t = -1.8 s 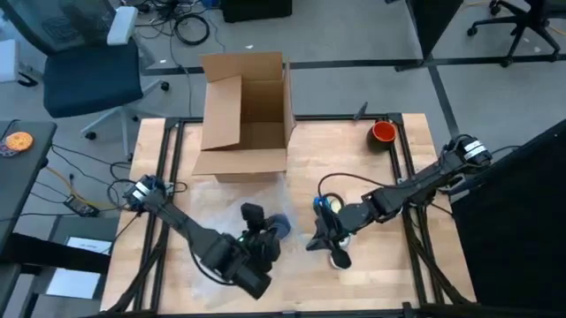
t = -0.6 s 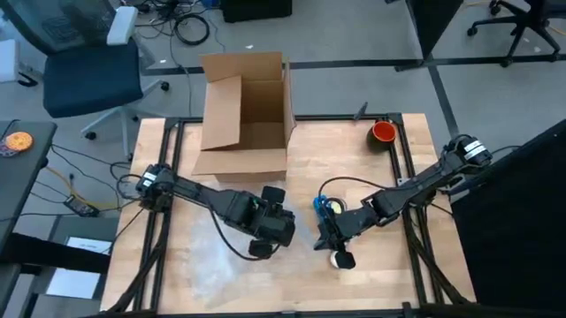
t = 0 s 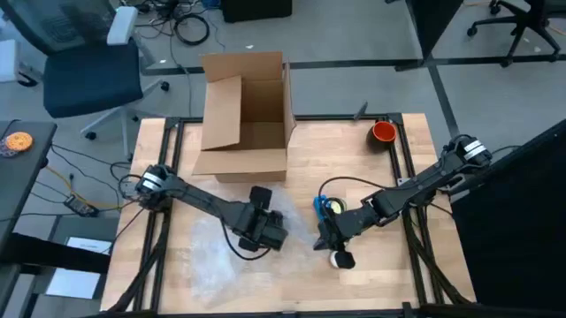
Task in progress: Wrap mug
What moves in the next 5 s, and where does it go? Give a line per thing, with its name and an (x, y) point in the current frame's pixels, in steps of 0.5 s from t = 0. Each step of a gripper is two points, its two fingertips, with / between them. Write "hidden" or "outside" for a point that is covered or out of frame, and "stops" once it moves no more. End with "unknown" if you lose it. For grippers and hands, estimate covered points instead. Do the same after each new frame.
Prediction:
left gripper: (272, 215)/(275, 216) (276, 223)/(279, 226) (284, 229)/(286, 231) (285, 236)/(287, 238) (284, 242)/(287, 244) (284, 244)/(287, 246) (284, 245)/(287, 247) (285, 246)/(287, 248) (285, 248)/(287, 250) (284, 250)/(287, 252) (277, 252)/(280, 257)
right gripper: (313, 247)/(314, 250) (313, 247)/(314, 250) (307, 244)/(308, 246) (302, 241)/(303, 243) (297, 234)/(298, 240) (296, 226)/(298, 235) (310, 221)/(312, 232) (332, 218)/(336, 232) (313, 230)/(312, 246) (295, 231)/(294, 246) (289, 230)/(288, 245)

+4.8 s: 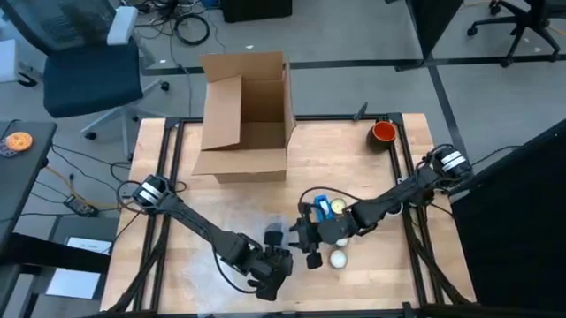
left gripper: (284, 250)/(287, 253) (269, 253)/(271, 261) (255, 262)/(260, 275) (251, 269)/(262, 284) (253, 261)/(258, 275) (256, 246)/(256, 260) (258, 240)/(258, 251) (259, 247)/(259, 251) (262, 248)/(263, 251) stops
right gripper: (289, 230)/(288, 245) (289, 230)/(288, 246) (288, 231)/(287, 246) (288, 231)/(287, 246) (288, 231)/(287, 246) (288, 231)/(287, 246) (291, 234)/(290, 250) (300, 244)/(301, 257) (294, 254)/(294, 267) (289, 264)/(286, 277) (292, 266)/(288, 280)

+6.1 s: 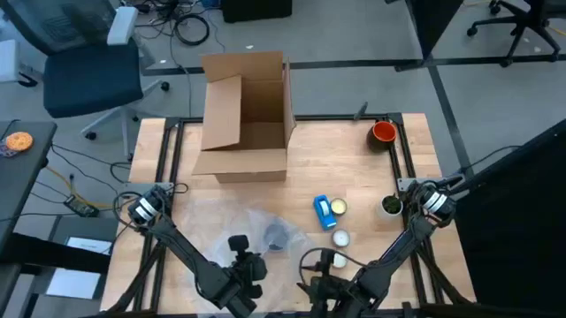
clear bubble wrap sheet: (248, 253) (246, 254) (245, 254) (241, 246) (238, 238) stops
left gripper: (260, 254)/(261, 256) (264, 256)/(264, 259) (257, 254)/(258, 256) (250, 237)/(251, 240) (247, 225)/(249, 227) (246, 225)/(249, 227) (248, 228)/(251, 230) (249, 229)/(251, 231) (249, 230)/(252, 231) (251, 231)/(254, 233) (256, 233)/(257, 236)
right gripper: (301, 268)/(296, 283) (293, 254)/(284, 273) (293, 248)/(291, 254) (286, 252)/(285, 256) (281, 256)/(280, 262) (275, 269)/(274, 279) (271, 265)/(265, 280) (269, 283)/(263, 299) (266, 269)/(257, 284) (264, 259)/(257, 268) (262, 262)/(260, 266)

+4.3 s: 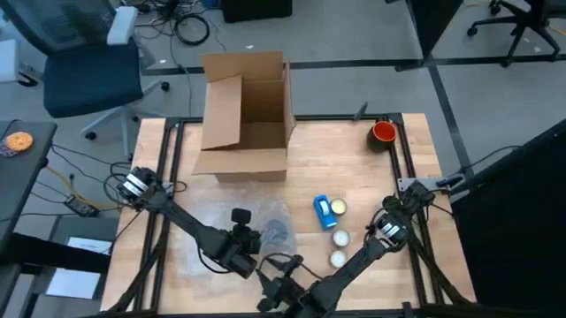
left gripper: (249, 230)/(252, 231) (254, 232)/(256, 235) (251, 232)/(253, 234) (246, 226)/(252, 230) (245, 224)/(256, 231) (247, 228)/(259, 236) (254, 235)/(266, 246) (261, 243)/(272, 254) (260, 246)/(271, 258) stops
right gripper: (265, 258)/(256, 269) (263, 261)/(259, 267) (275, 259)/(273, 262) (304, 267)/(296, 279) (313, 267)/(303, 285) (307, 255)/(299, 273) (298, 246)/(290, 264) (295, 246)/(286, 265) (295, 250)/(286, 269) (281, 240)/(275, 256) (268, 229)/(263, 244)

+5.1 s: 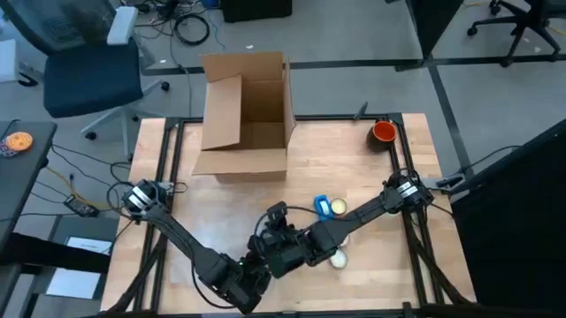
left gripper: (257, 249)/(268, 261) (250, 257)/(262, 269) (247, 257)/(247, 272) (241, 233)/(248, 246) (246, 230)/(251, 244) (251, 226)/(254, 241) (255, 225)/(256, 235) (255, 225)/(256, 228) (254, 223)/(254, 226) (258, 225)/(258, 228) (266, 229)/(266, 231)

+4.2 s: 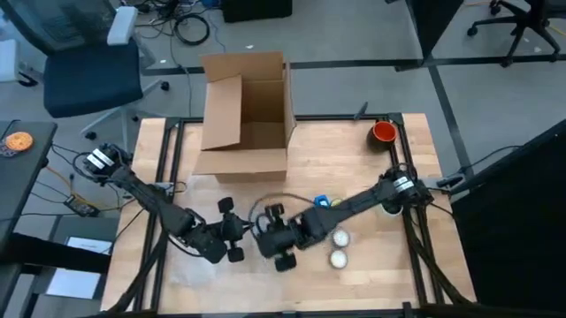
left gripper: (254, 223)/(254, 225) (261, 226)/(261, 229) (269, 230)/(269, 233) (277, 234)/(277, 237) (285, 237)/(285, 239) (271, 233)/(271, 236) (259, 232)/(259, 236) (256, 231)/(256, 234) (257, 232)/(257, 234) (259, 234)/(259, 237) (261, 236)/(261, 239)
right gripper: (260, 225)/(260, 242) (263, 227)/(264, 243) (267, 229)/(268, 243) (270, 231)/(272, 244) (272, 235)/(274, 247) (268, 231)/(270, 244) (267, 229)/(269, 241) (271, 228)/(273, 241) (271, 231)/(273, 243) (272, 237)/(273, 249) (271, 237)/(273, 248)

